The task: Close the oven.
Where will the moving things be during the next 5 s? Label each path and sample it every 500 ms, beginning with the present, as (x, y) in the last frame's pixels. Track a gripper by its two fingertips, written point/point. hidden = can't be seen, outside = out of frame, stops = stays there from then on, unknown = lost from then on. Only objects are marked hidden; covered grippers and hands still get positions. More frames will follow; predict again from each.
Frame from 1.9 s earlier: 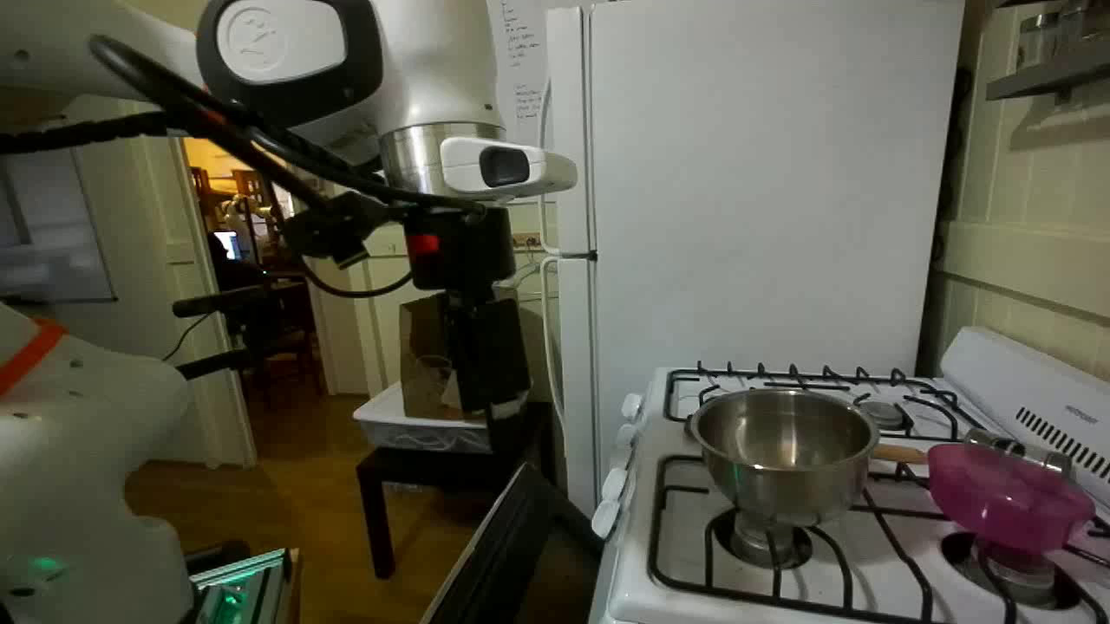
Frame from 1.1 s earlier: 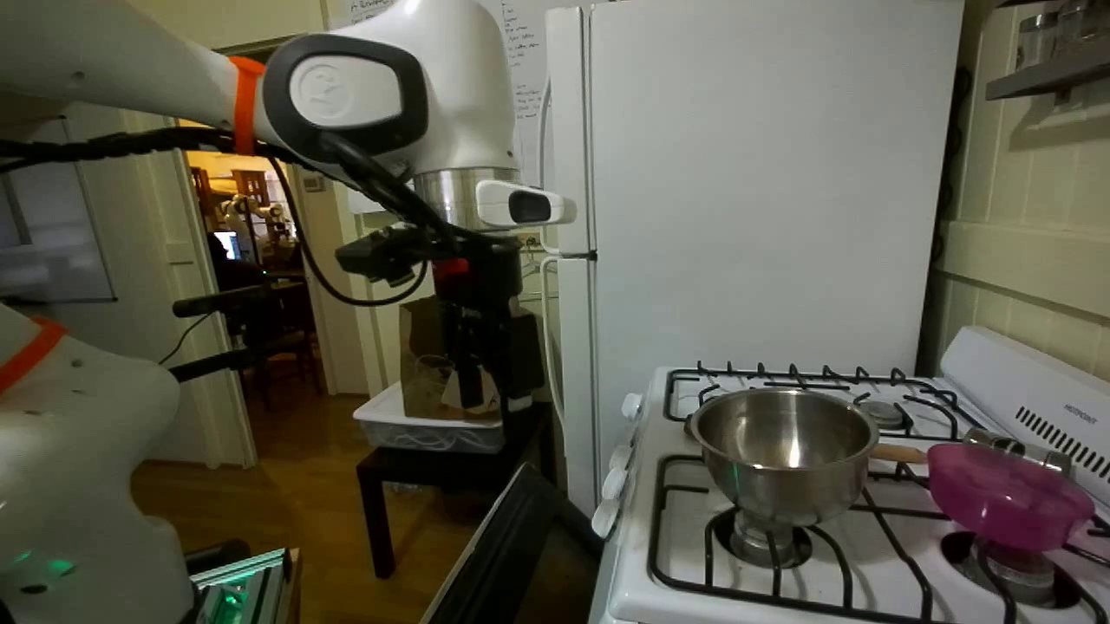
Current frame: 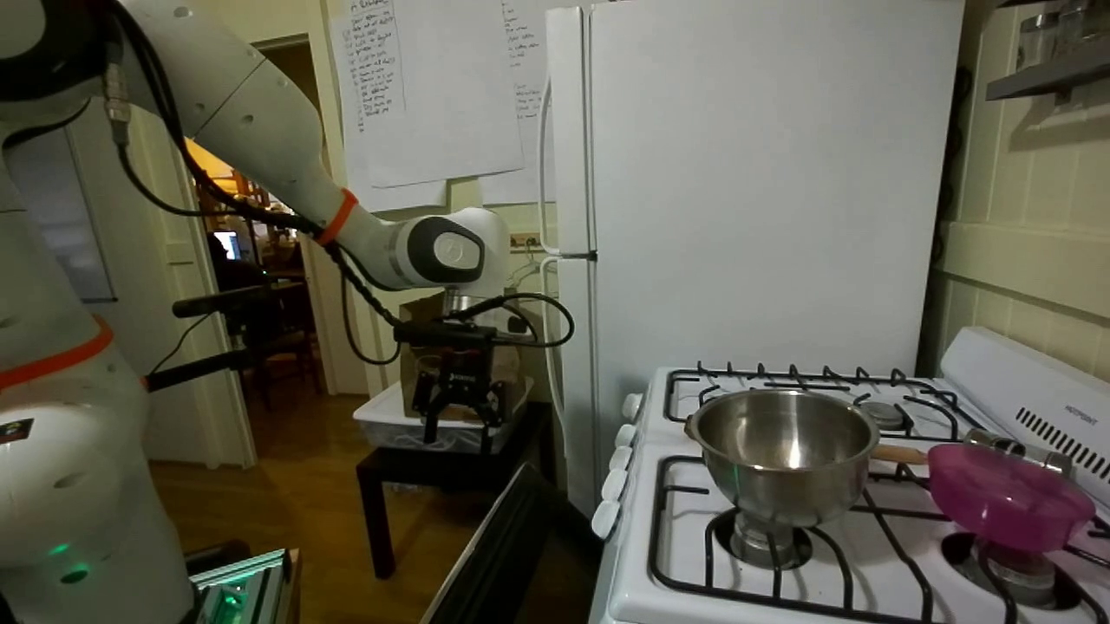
gripper: (483, 454)/(432, 444) (495, 436)/(444, 433) (505, 439)/(460, 446) (506, 445)/(464, 453) (503, 441)/(464, 449) (489, 459)/(465, 467) (477, 481)/(472, 483) (477, 499)/(476, 499) (479, 506)/(479, 506) (484, 504)/(484, 504) (477, 524)/(477, 524)

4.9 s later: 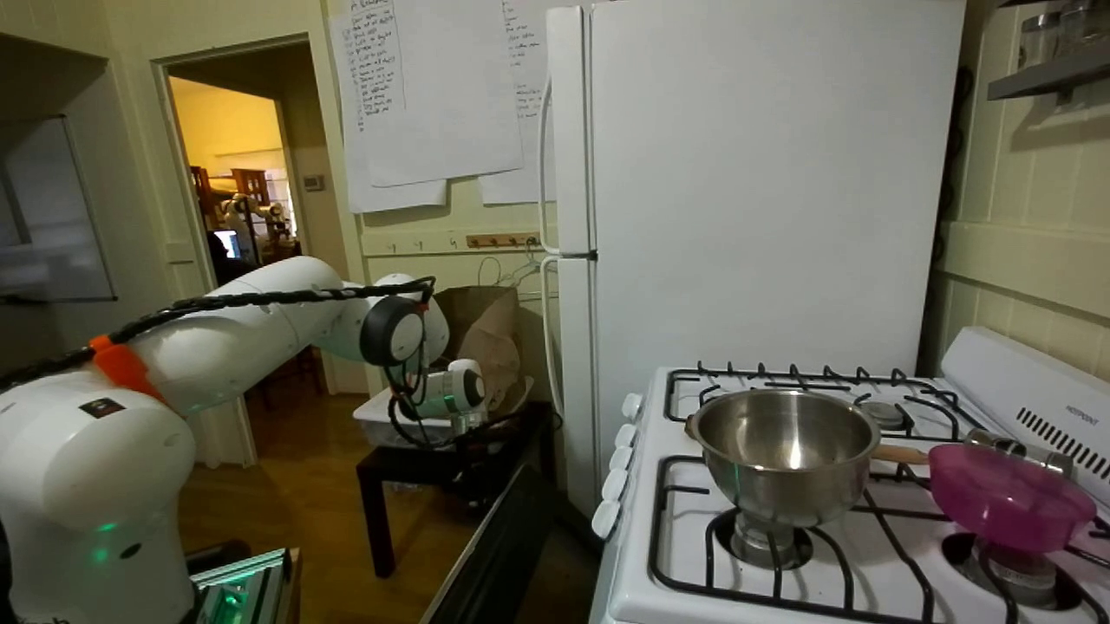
gripper: (481, 517)/(480, 517) (466, 535)/(466, 535) (469, 519)/(469, 519) (472, 535)/(472, 536) (479, 533)/(479, 533) (480, 533)/(480, 533) (492, 520)/(491, 520) (502, 509)/(502, 509) (502, 506)/(501, 506) (489, 519)/(488, 519) (488, 523)/(487, 523)

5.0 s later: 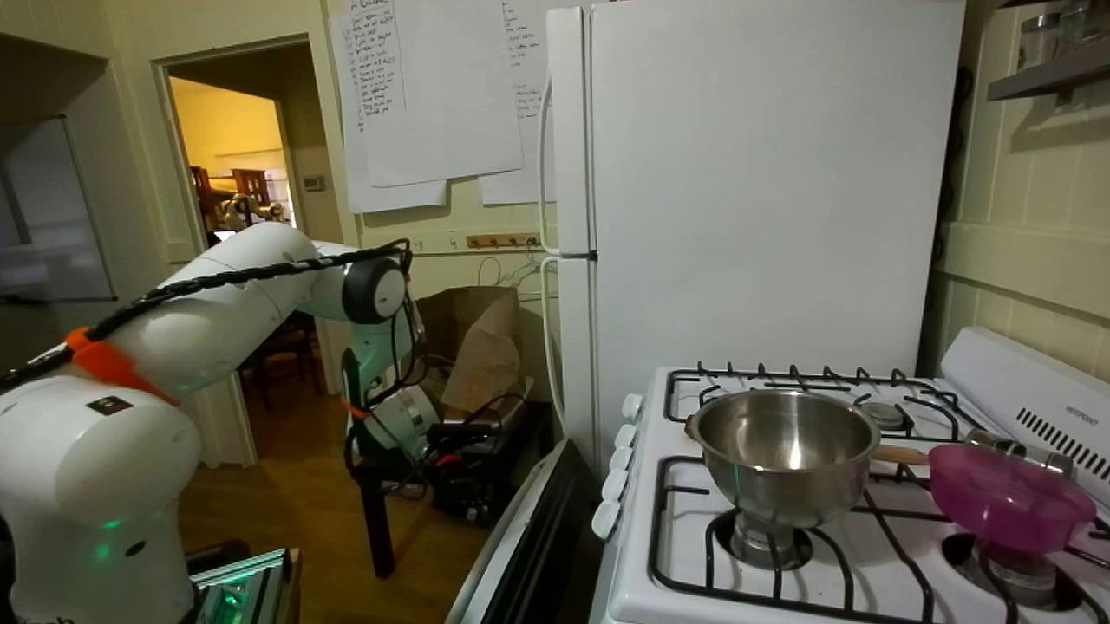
white oven door: (541, 570) (541, 570) (541, 570) (541, 570) (541, 570) (541, 570) (541, 570) (543, 570) (553, 566) (564, 565) (564, 565)
gripper: (488, 523)/(487, 523) (487, 523)/(487, 523) (486, 523)/(486, 523) (493, 510)/(492, 510) (501, 514)/(501, 514) (502, 517)/(502, 517) (508, 537)/(507, 537) (514, 548)/(514, 548) (524, 544)/(523, 544) stops

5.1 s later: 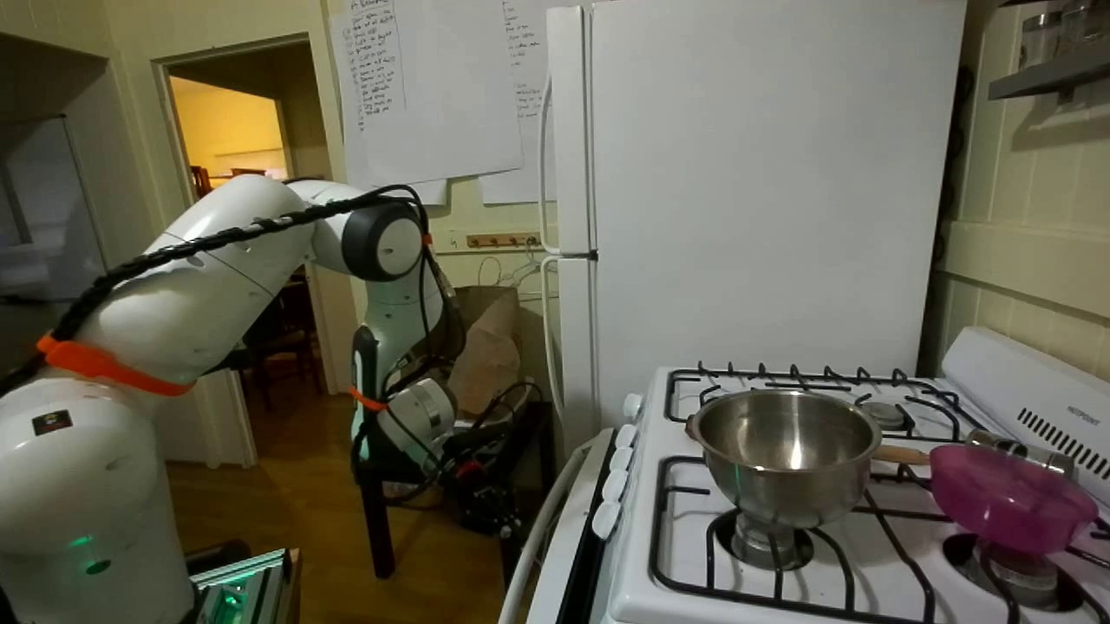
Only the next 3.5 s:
white oven door: (564, 565) (564, 565) (564, 565) (570, 565) (591, 565) stops
gripper: (525, 541)/(525, 541) (525, 541)/(525, 542) (526, 542)/(525, 542) (531, 544)/(530, 544) (563, 600)/(563, 600) (553, 571)/(550, 575) (518, 522)/(492, 547) (502, 469)/(459, 504)

